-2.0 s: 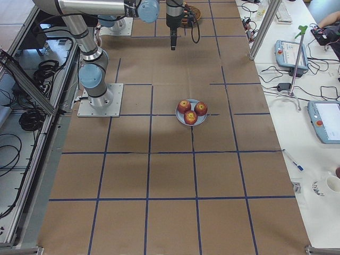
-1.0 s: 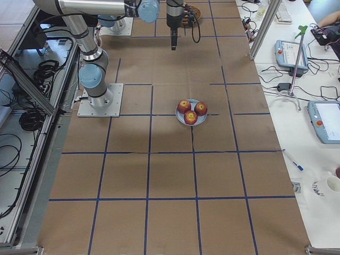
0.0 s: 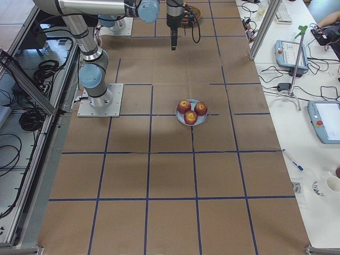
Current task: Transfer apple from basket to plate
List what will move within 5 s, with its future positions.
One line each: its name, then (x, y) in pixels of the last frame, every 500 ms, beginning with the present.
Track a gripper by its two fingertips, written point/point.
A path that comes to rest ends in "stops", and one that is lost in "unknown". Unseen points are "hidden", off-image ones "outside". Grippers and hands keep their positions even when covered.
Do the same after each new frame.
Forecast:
robot's left gripper: outside outside/(174, 0) (186, 1)/(182, 8) (192, 9)/(187, 14) (191, 11)/(186, 16) (188, 16)/(182, 20) (187, 17)/(182, 21) (187, 16)/(184, 20) (192, 21)/(189, 25) (192, 39)/(190, 44) (191, 48)/(190, 53)

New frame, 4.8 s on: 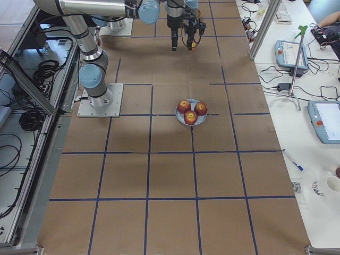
yellow-red apple: (192, 44) (190, 50) (190, 53) (189, 55) (189, 55) (189, 55) (189, 55) (189, 55) (189, 55) (191, 53) (194, 51)
robot's left gripper: (192, 45)/(191, 50) (191, 50)/(189, 55) (190, 52)/(189, 58) (192, 47)/(189, 55) (190, 19)/(188, 26) outside outside stops
robot's right gripper: (174, 40)/(174, 51) (175, 40)/(175, 50) (177, 39)/(177, 49) (177, 39)/(177, 50) (180, 40)/(180, 51) (191, 39)/(191, 49) (196, 36)/(196, 45) (195, 41)/(194, 49) (192, 47)/(193, 56) (190, 52)/(191, 60) (192, 54)/(192, 59)

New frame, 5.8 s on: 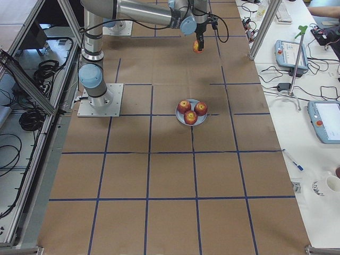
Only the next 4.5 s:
yellow-red apple: (198, 47) (198, 67) (195, 89) (194, 97) (192, 104) stops
robot's right gripper: (199, 45)/(200, 51) (199, 64)/(201, 70) (195, 90)/(197, 98) (191, 100)/(194, 107) (192, 102)/(195, 109) (194, 98)/(199, 110) (198, 86)/(202, 98) (190, 57)/(192, 69) (179, 39)/(179, 50) (177, 38)/(177, 48)

